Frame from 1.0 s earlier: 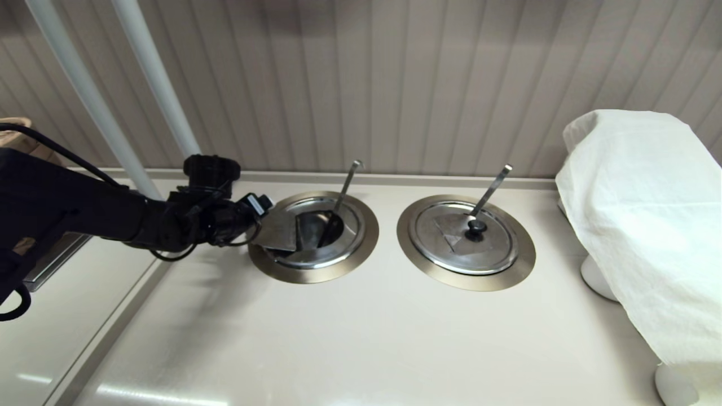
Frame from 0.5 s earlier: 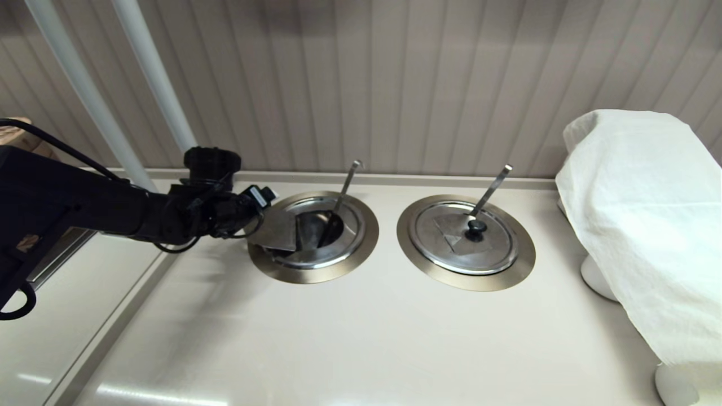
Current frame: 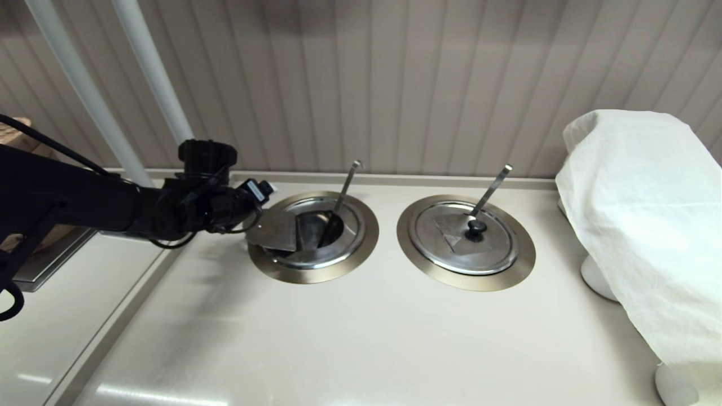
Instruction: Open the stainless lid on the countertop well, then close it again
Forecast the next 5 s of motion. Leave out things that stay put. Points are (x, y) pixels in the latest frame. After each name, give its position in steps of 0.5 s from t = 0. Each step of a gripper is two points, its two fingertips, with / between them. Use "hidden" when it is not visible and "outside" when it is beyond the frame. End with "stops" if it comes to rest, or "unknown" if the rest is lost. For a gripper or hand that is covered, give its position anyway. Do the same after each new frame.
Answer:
hinged stainless lid flap with black knob: (273, 230) (273, 230) (273, 230) (274, 229) (279, 226) (291, 222) (317, 229) stops
robot's left gripper: (249, 220)/(285, 192) (239, 225)/(276, 197) (245, 234)/(281, 206) (256, 231)/(290, 204) (268, 221)/(302, 194) (294, 206)/(329, 178) (330, 208)/(368, 181) (319, 204)/(359, 182) (303, 203)/(327, 204) (174, 205)/(177, 206) outside

